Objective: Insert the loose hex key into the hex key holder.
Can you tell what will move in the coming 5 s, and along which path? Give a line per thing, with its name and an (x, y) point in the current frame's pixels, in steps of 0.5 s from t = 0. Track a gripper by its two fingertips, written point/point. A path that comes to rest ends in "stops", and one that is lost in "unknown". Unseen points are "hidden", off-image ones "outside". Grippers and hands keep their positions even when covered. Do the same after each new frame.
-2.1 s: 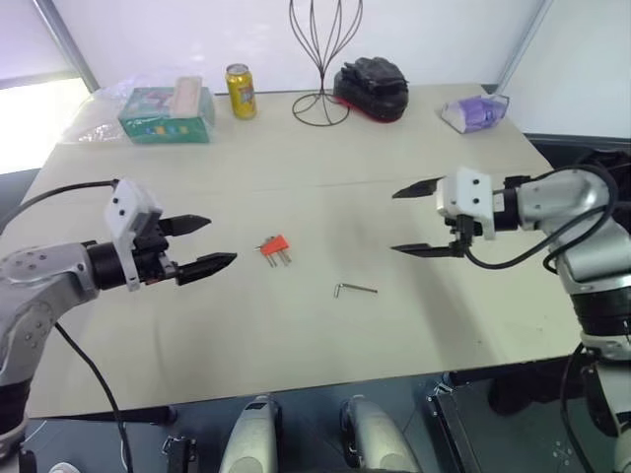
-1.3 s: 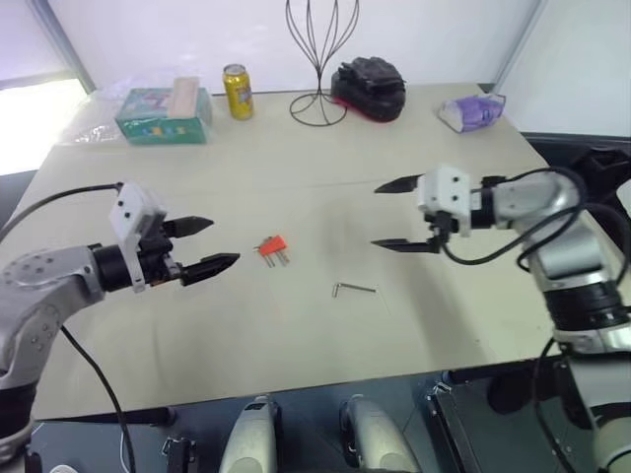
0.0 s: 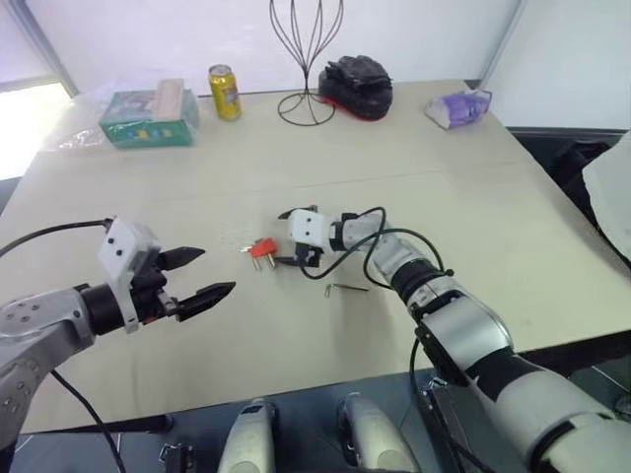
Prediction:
orange hex key holder with keys: (262, 250) (256, 252) (254, 253) (271, 230) (280, 198) (274, 179) (273, 184) (276, 194) (278, 193) (276, 190) (274, 188)
left gripper: (206, 251)/(236, 284) (208, 252)/(239, 284) (210, 250)/(241, 283) (209, 237)/(240, 268) (227, 202)/(255, 232) (261, 163)/(283, 194) (271, 161)/(292, 192) (277, 165)/(291, 188) (280, 178)/(285, 184) (283, 185)/(293, 195) (286, 186)/(295, 196)
right gripper: (278, 217)/(272, 259) (269, 225)/(263, 264) (268, 228)/(259, 265) (279, 217)/(278, 239) (289, 187)/(292, 207) (286, 165)/(290, 189) (285, 168)/(291, 193) (286, 177)/(291, 202) (288, 177)/(294, 201) (286, 174)/(293, 198) (284, 172)/(291, 197)

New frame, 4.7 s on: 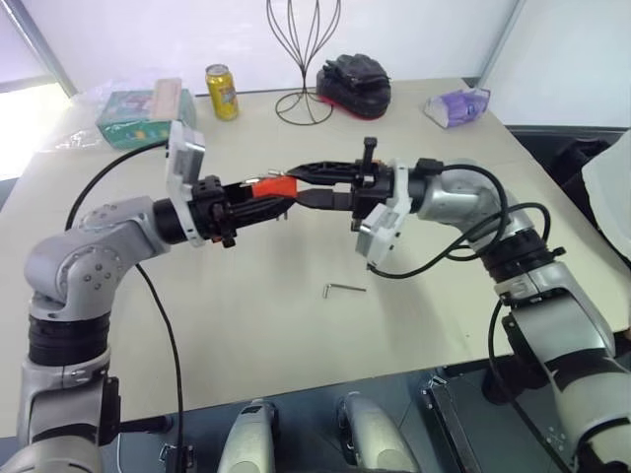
orange hex key holder with keys: (275, 189) (274, 188) (274, 187) (271, 182) (266, 178) (260, 177) (260, 177) (261, 173) (272, 153) (280, 140) (283, 129)
silver L-shaped hex key: (342, 288) (342, 288) (342, 288) (345, 288) (347, 288) (347, 288) (352, 284) (356, 185) (325, 83) (301, 61) (296, 61)
left gripper: (285, 187)/(296, 199) (287, 186)/(295, 194) (291, 185)/(295, 191) (287, 182)/(291, 188) (282, 181)/(286, 186) (277, 179)/(281, 184) (277, 179)/(281, 184) (278, 174)/(282, 179) (288, 153)/(292, 158) (297, 140)/(301, 144) (300, 128)/(304, 132)
right gripper: (285, 172)/(293, 197) (283, 171)/(291, 197) (284, 170)/(291, 196) (315, 187)/(319, 226) (344, 228)/(348, 275) (339, 253)/(338, 295) (336, 273)/(335, 284) (345, 167)/(343, 170) (319, 52)/(315, 55) (295, 27)/(289, 31) (289, 27)/(283, 31)

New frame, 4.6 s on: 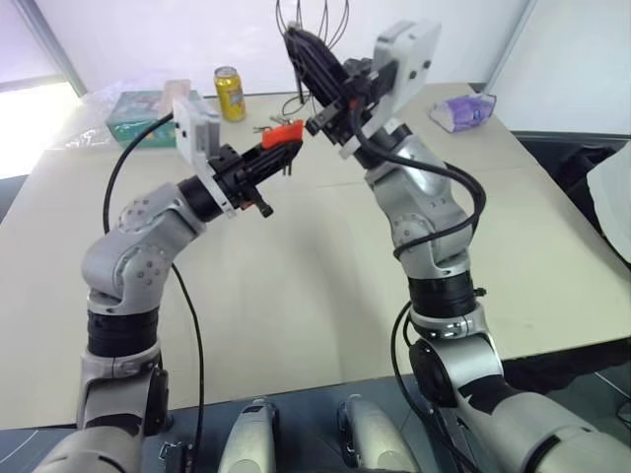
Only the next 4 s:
orange hex key holder with keys: (282, 138) (283, 126) (283, 123) (281, 116) (276, 107) (302, 174) (344, 229) (344, 251) (348, 257)
silver L-shaped hex key: (297, 60) (296, 61) (295, 62) (295, 70) (293, 100) (316, 178) (355, 233) (361, 253) (365, 257)
left gripper: (299, 138)/(303, 142) (301, 125)/(305, 130) (300, 122)/(303, 127) (298, 115)/(302, 120) (292, 106)/(296, 111) (314, 173)/(318, 177) (354, 229)/(357, 233) (345, 244)/(366, 257) (283, 199)/(313, 214)
right gripper: (291, 27)/(285, 31) (289, 27)/(283, 32) (288, 28)/(282, 33) (292, 29)/(279, 38) (315, 34)/(265, 59) (381, 120)/(345, 162) (401, 150)/(370, 197) (396, 156)/(364, 203) (392, 180)/(368, 228)

